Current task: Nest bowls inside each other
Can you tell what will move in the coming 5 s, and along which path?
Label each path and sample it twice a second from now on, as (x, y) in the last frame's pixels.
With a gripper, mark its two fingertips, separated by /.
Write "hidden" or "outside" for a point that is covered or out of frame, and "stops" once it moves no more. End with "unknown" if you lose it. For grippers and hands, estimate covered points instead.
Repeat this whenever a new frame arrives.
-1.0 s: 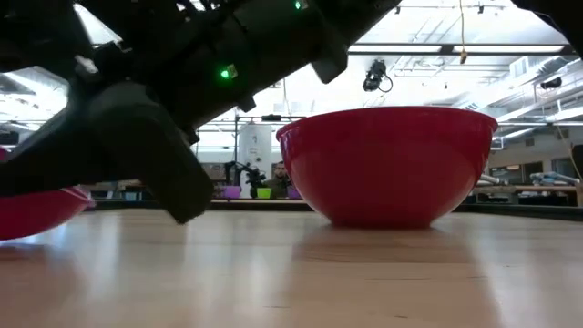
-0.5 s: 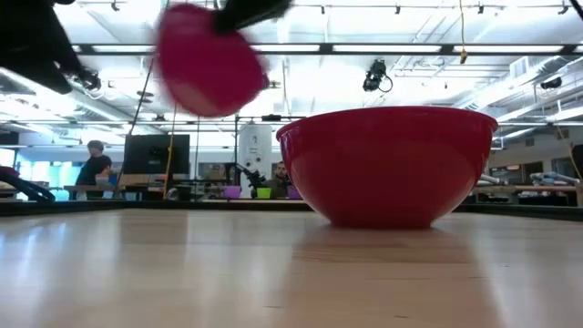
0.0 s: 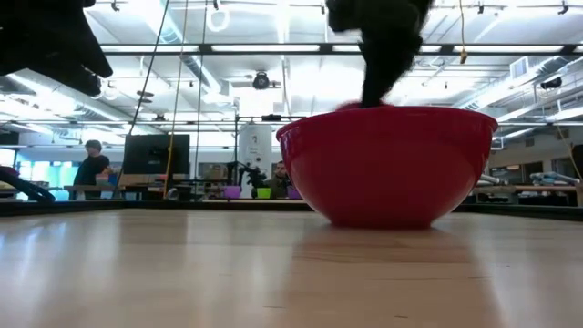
robot's left gripper: (98, 93)/(109, 76) (96, 92)/(106, 75) (155, 45)/(160, 24) outside (173, 14)/(173, 14) (136, 26)/(136, 26) (127, 24)/(127, 24) (140, 49)/(140, 49) (137, 39)/(137, 39) (131, 31)/(131, 31) (137, 44)/(137, 44)
robot's right gripper: (362, 113)/(362, 114) (370, 121)/(377, 127) outside outside outside (412, 27)/(412, 27) (436, 33)/(436, 33) (440, 50)/(440, 50) (452, 42)/(452, 42) (460, 52)/(460, 53) (463, 44)/(463, 45)

